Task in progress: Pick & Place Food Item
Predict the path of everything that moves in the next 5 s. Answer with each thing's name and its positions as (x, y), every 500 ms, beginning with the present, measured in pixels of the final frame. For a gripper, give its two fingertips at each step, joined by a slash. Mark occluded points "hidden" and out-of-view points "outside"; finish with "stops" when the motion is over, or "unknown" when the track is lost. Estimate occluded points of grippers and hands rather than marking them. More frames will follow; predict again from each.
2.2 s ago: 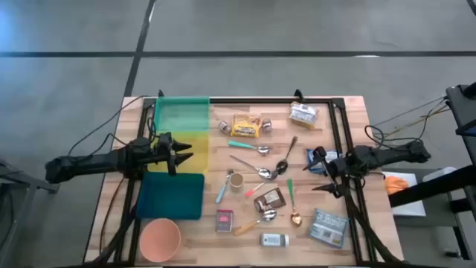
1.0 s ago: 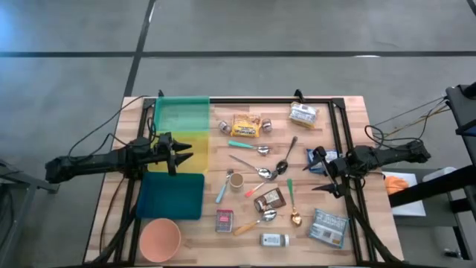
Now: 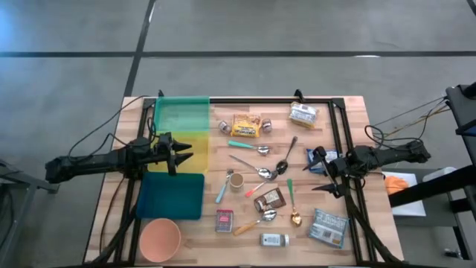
robot's left gripper: (192, 147)/(193, 155) (192, 147)/(193, 155) (190, 139)/(189, 140) (188, 125)/(187, 130) (208, 129)/(210, 134) (208, 129)/(211, 133) (221, 143)/(221, 149) (228, 158)/(227, 169) (234, 161)/(233, 177) (236, 166)/(235, 184) (239, 167)/(236, 185)
robot's right gripper: (311, 190)/(302, 171) (311, 190)/(302, 171) (303, 170)/(301, 152) (317, 157)/(311, 142) (323, 165)/(314, 148) (309, 171)/(300, 154) (297, 174)/(290, 158) stops

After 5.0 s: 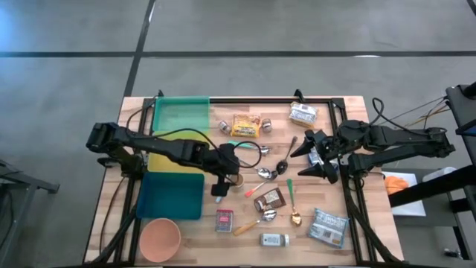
brown paper cup: (237, 182) (237, 182) (237, 182) (236, 182) (236, 182) (233, 177) (225, 166) (217, 156) (187, 148) (170, 143) hidden
robot's left gripper: (239, 167)/(236, 185) (239, 170)/(237, 188) (240, 172)/(237, 190) (240, 174)/(237, 191) (241, 175)/(240, 192) (240, 177)/(239, 190) (240, 171)/(240, 184) (216, 151)/(221, 163) (183, 138)/(192, 145) (162, 137)/(174, 142) (157, 137)/(169, 138)

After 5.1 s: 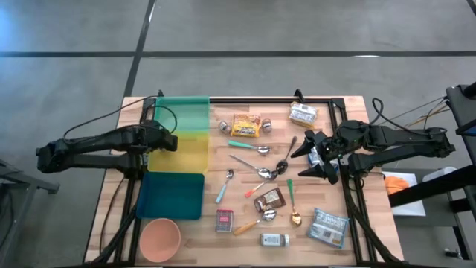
robot's left gripper: (156, 135)/(168, 137) (154, 133)/(167, 133) (155, 133)/(168, 133) (154, 136)/(170, 137) (155, 132)/(171, 134) (160, 121)/(175, 124) (193, 118)/(199, 120) (202, 126)/(206, 129) (204, 128)/(207, 132) (218, 137)/(220, 142) (219, 141)/(221, 145)
robot's right gripper: (297, 175)/(290, 158) (297, 174)/(289, 157) (297, 174)/(289, 157) (297, 174)/(289, 157) (297, 174)/(289, 157) (297, 174)/(289, 157) (294, 169)/(289, 152) (292, 165)/(286, 151) (277, 167)/(274, 155) (276, 165)/(279, 152) (281, 166)/(284, 151)

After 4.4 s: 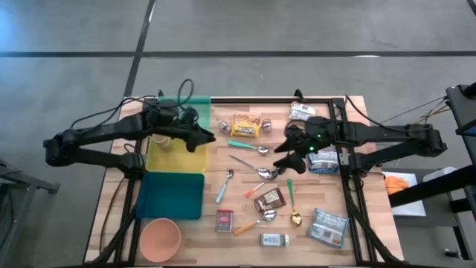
blue snack bag: (324, 162) (324, 162) (324, 162) (324, 162) (324, 162) (324, 162) (324, 161) (322, 161) (315, 164) stops
robot's right gripper: (273, 165)/(275, 152) (281, 167)/(283, 152) (291, 158)/(301, 145) (300, 160)/(310, 148) (303, 162)/(313, 150) (305, 159)/(310, 154) (306, 163)/(310, 158) (307, 161)/(307, 161) (299, 165)/(299, 165) (298, 161)/(298, 161) (292, 172)/(295, 167)

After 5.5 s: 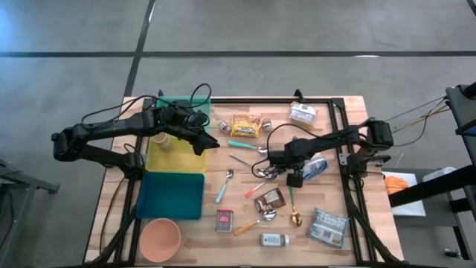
blue snack bag: (313, 166) (313, 166) (313, 166) (311, 167) (303, 168) (292, 171) (282, 174) (272, 177) (266, 174) (264, 175) (262, 177)
robot's left gripper: (217, 142)/(220, 146) (217, 142)/(220, 146) (217, 143)/(219, 147) (217, 143)/(219, 147) (217, 143)/(219, 147) (221, 143)/(222, 148) (227, 144)/(227, 151) (235, 145)/(233, 157) (252, 154)/(249, 169) (264, 163)/(259, 177) (264, 165)/(259, 179)
robot's right gripper: (294, 175)/(295, 161) (294, 169)/(294, 155) (294, 165)/(294, 161) (294, 166)/(294, 166) (290, 167)/(290, 167) (286, 171)/(286, 171) (277, 173)/(277, 173) (270, 170)/(270, 170) (265, 165)/(265, 165) (261, 166)/(261, 166) (261, 167)/(261, 167)

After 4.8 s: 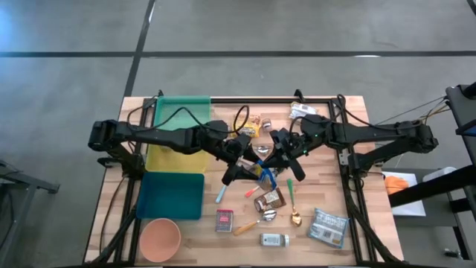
blue snack bag: (263, 176) (262, 179) (260, 182) (255, 182) (234, 185) (196, 178) (178, 178) (170, 180) stops
robot's left gripper: (264, 165)/(259, 180) (264, 168)/(261, 176) (261, 174)/(261, 175) (259, 175)/(259, 176) (241, 178)/(241, 178) (202, 171)/(202, 171) (184, 175)/(184, 175) (182, 174)/(182, 174) (180, 175)/(180, 175) (179, 174)/(181, 178) (178, 172)/(181, 182)
robot's right gripper: (261, 167)/(261, 166) (260, 170)/(260, 170) (259, 171)/(259, 171) (260, 171)/(258, 168) (261, 176)/(257, 166) stops

